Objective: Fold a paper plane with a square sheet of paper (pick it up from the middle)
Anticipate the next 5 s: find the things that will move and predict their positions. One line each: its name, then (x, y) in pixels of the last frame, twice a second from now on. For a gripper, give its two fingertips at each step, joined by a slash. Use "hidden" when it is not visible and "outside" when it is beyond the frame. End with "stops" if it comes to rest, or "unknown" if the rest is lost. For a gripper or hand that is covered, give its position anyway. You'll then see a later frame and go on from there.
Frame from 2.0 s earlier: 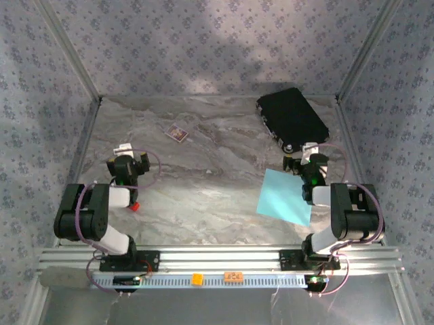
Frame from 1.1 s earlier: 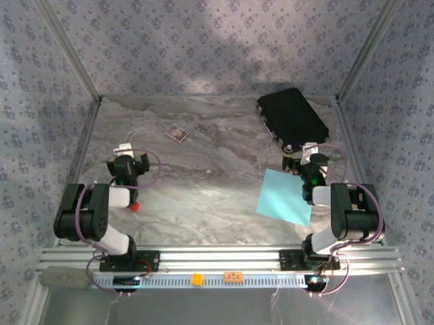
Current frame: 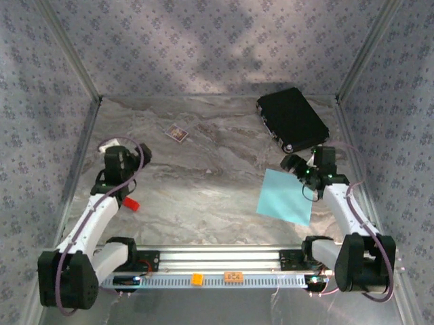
light blue square paper sheet: (286, 196) (286, 196) (267, 191) (252, 190) (246, 191) (237, 193) (227, 195) (222, 196) stops
robot's left gripper: (124, 162)/(143, 149) (182, 172)/(205, 173) (177, 170)/(202, 171) (172, 172)/(196, 171) (172, 172)/(196, 170) (160, 173)/(182, 166) (170, 174)/(190, 169) (200, 184)/(221, 186) (209, 189)/(232, 192) stops
robot's right gripper: (285, 163)/(302, 176) (275, 183)/(293, 194) (258, 181)/(277, 190) (242, 171)/(260, 180) (245, 178)/(263, 186) (227, 179)/(244, 187) (228, 173)/(242, 184) (258, 173)/(274, 188) (260, 174)/(277, 188) stops

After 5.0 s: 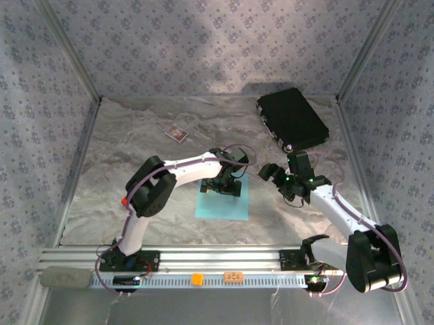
light blue square paper sheet: (222, 196) (222, 196) (223, 195) (225, 192) (224, 182) (227, 181) (233, 187) (234, 189) (228, 191) (225, 192) (224, 192)
robot's left gripper: (209, 192)/(232, 195) (209, 193)/(232, 195) (210, 193)/(232, 195) (214, 189)/(225, 190) (213, 176)/(222, 173) (225, 177)/(231, 172) (227, 189)/(233, 184) (221, 190)/(232, 185) (214, 190)/(225, 188) (211, 190)/(221, 189) (210, 190)/(220, 190)
robot's right gripper: (262, 175)/(279, 189) (262, 176)/(279, 190) (262, 176)/(279, 190) (262, 175)/(279, 189) (264, 172)/(280, 186) (262, 169)/(278, 184) (260, 170)/(275, 185) (258, 171)/(274, 186) (254, 173)/(270, 187) (249, 175)/(263, 187) (248, 176)/(262, 189)

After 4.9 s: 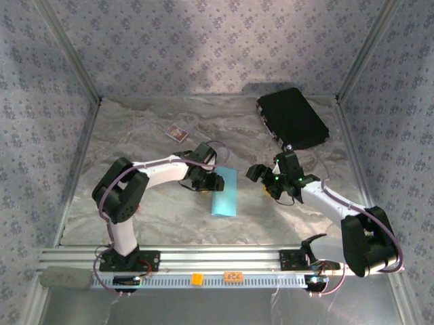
robot's left gripper: (210, 190)/(220, 190) (209, 190)/(218, 190) (209, 190)/(219, 190) (209, 190)/(218, 190) (209, 190)/(218, 190) (209, 190)/(219, 191) (209, 190)/(219, 191) (209, 190)/(219, 191) (209, 190)/(219, 191) (210, 187)/(222, 187) (225, 174)/(225, 174)
robot's right gripper: (248, 176)/(262, 188) (247, 177)/(262, 189) (247, 177)/(262, 190) (247, 178)/(262, 190) (246, 178)/(261, 191) (243, 178)/(255, 187) (240, 185)/(242, 186) (231, 188)/(232, 188) (229, 192)/(229, 192) (234, 191)/(234, 191) (237, 189)/(237, 190)

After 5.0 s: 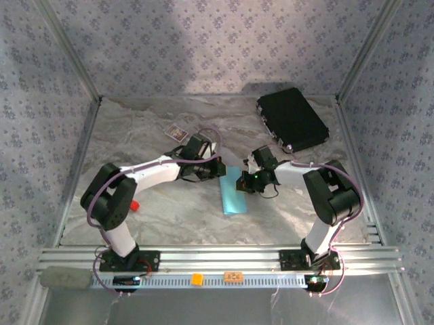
robot's left gripper: (226, 174)/(226, 174) (229, 181)/(229, 181) (223, 186)/(223, 186) (221, 177)/(221, 177) (219, 177)/(219, 177) (222, 175)/(222, 175) (221, 184)/(221, 184) (224, 175)/(224, 175) (221, 176)/(221, 176) (223, 168)/(223, 168) (221, 169)/(221, 169)

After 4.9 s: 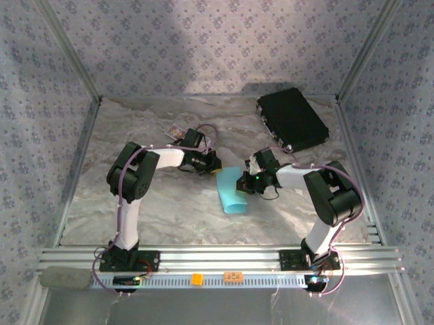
robot's left gripper: (221, 169)/(222, 169) (218, 163)/(218, 163) (221, 161)/(221, 161) (229, 188)/(229, 188) (225, 196)/(225, 196) (227, 192)/(227, 192) (222, 203)/(222, 203) (226, 203)/(226, 203) (223, 208)/(223, 208) (222, 212)/(222, 212) (218, 217)/(218, 217)

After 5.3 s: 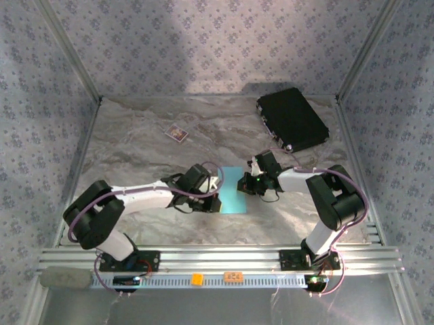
robot's left gripper: (220, 209)/(220, 209) (223, 203)/(223, 203) (224, 201)/(224, 201) (225, 194)/(225, 194) (228, 188)/(228, 188) (226, 183)/(226, 183) (225, 174)/(225, 174) stops
robot's right gripper: (238, 190)/(239, 190) (238, 190)/(239, 190) (238, 190)/(239, 190) (239, 190)/(239, 190) (239, 190)/(239, 190) (239, 189)/(239, 190) (239, 190)/(239, 190) (239, 189)/(239, 190) (246, 187)/(253, 190) (242, 203)/(249, 207) (240, 203)/(246, 207)

